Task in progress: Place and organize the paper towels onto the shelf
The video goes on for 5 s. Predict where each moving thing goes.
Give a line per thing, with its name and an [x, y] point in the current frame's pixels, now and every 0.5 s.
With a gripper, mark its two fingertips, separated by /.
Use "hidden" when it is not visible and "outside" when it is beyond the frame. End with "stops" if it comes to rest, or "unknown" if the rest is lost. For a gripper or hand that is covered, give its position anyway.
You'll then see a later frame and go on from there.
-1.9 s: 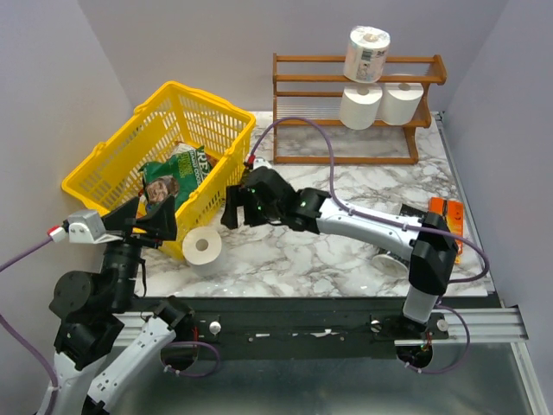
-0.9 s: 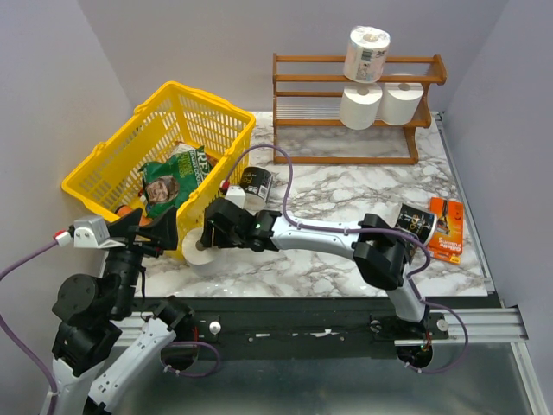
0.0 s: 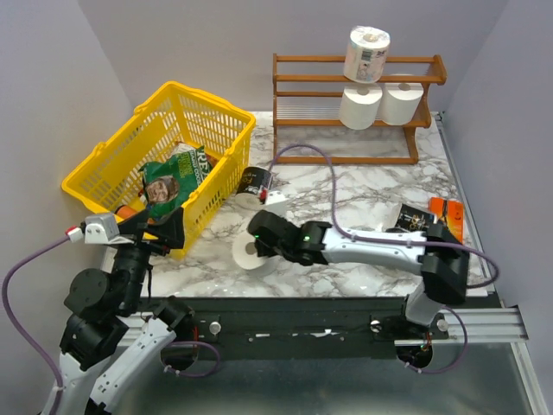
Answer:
white paper towel roll: [254, 252] [312, 224] [314, 224] [315, 225] [315, 223] [316, 178] [319, 135] [318, 121] [316, 117] [315, 110] [314, 106]
robot's left gripper: [149, 208]/[181, 205] [181, 197]/[214, 199] [185, 198]/[218, 202] [185, 198]/[218, 203] [185, 198]/[218, 203] [183, 199]/[216, 204] [182, 199]/[215, 203] stops
robot's right gripper: [256, 241]/[270, 238] [318, 211]/[337, 214] [305, 212]/[328, 204] [300, 227]/[320, 218] [303, 229]/[315, 220] [307, 196]/[313, 181] [315, 147]/[319, 132] [313, 140]/[316, 125] [313, 133]/[316, 119] [310, 127]/[313, 110] [312, 112]/[316, 95]

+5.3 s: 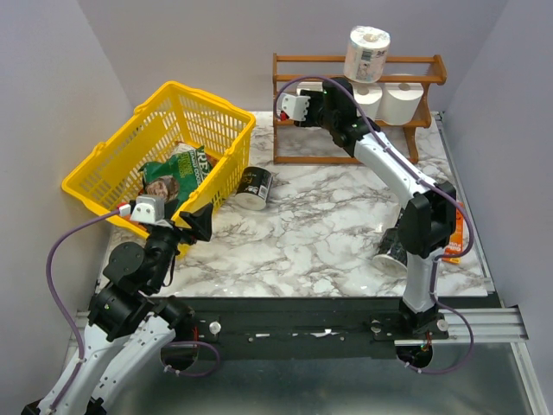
robot's right gripper: [311, 110]/[315, 94] [313, 102]/[318, 87] [317, 113]/[322, 98] [331, 114]/[336, 103] [354, 111]/[359, 102] [353, 114]/[358, 105] [329, 124]/[348, 108] [263, 191]/[284, 172] [253, 206]/[271, 185] [253, 200]/[270, 180] [255, 194]/[266, 181]

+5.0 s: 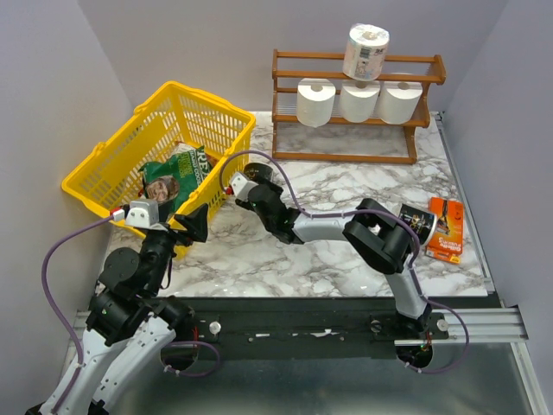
black-wrapped paper roll: [257, 183] [271, 198] [288, 214] [304, 229] [306, 229] [307, 228] [312, 205] [319, 160] [314, 149] [312, 147] [312, 143]
robot's right gripper: [255, 194]/[266, 181] [269, 201]/[280, 191] [299, 237]/[310, 229] [300, 221]/[320, 210] [291, 230]/[309, 218] [291, 236]/[306, 224] [300, 223]/[307, 213] [313, 170]/[318, 157] [309, 159]/[313, 146] [306, 155]/[310, 140] [308, 143]/[312, 128]

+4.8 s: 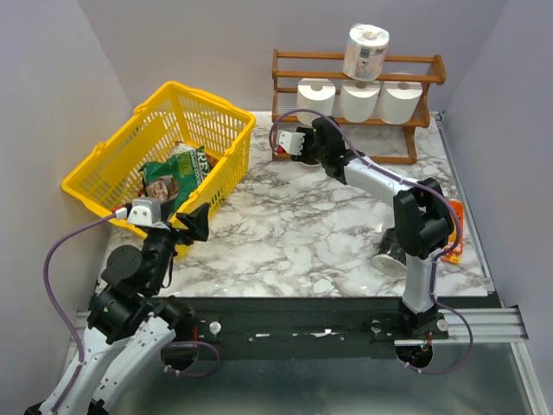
black-wrapped paper roll: [395, 252] [395, 252] [395, 252] [395, 252] [395, 252] [395, 252] [395, 252] [395, 252] [395, 252] [395, 252] [376, 240]
robot's right gripper: [307, 148]/[311, 133] [308, 143]/[312, 128] [305, 151]/[310, 131] [310, 152]/[313, 140] [308, 160]/[310, 150] [304, 154]/[305, 144] [307, 154]/[310, 142] [346, 169]/[371, 164] [380, 230]/[411, 243] [386, 242]/[416, 257] [357, 225]/[383, 231]

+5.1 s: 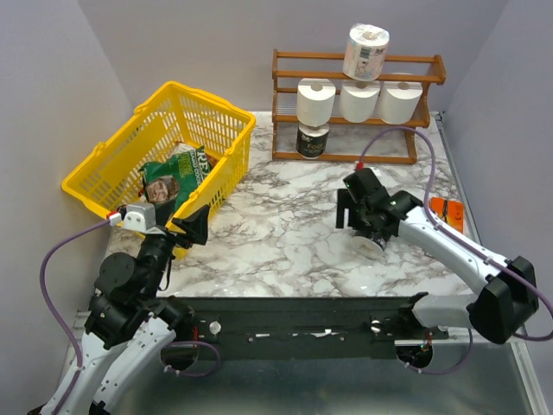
black-wrapped paper roll: [371, 237] hidden hidden hidden [338, 203] [341, 194] [341, 193] [342, 191] [341, 184] [348, 163] [349, 152]
robot's right gripper: [339, 221]/[366, 222] [330, 228]/[356, 212] [339, 227]/[355, 211] [324, 220]/[342, 212] [337, 203]/[363, 205] [331, 195]/[354, 185] [329, 198]/[346, 183] [334, 196]/[344, 185] [336, 192]/[342, 180] [340, 169]/[345, 156] [344, 159]/[348, 146]

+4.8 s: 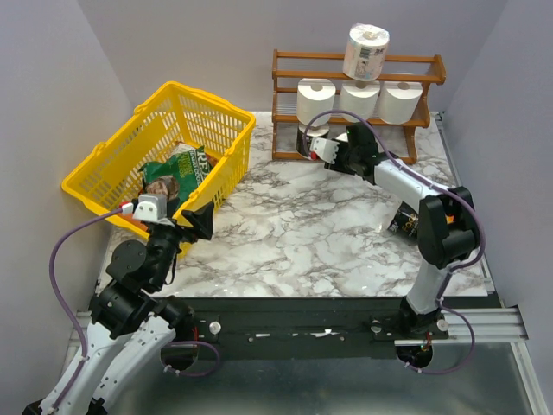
black-wrapped paper roll: [349, 154] [349, 148] [349, 143] stops
black-wrapped paper roll: [408, 224] [408, 224] [408, 224] [408, 224] [408, 224] [408, 224] [408, 224] [408, 224] [405, 220] [353, 199] [353, 207]
robot's right gripper: [342, 164]/[346, 151] [344, 156]/[349, 140] [346, 147]/[352, 128] [349, 150]/[357, 134] [362, 156]/[387, 154] [380, 195]/[409, 201] [391, 207]/[417, 212] [402, 216]/[422, 218] [398, 214]/[418, 216] [353, 193]/[369, 202] [354, 183]/[378, 191]

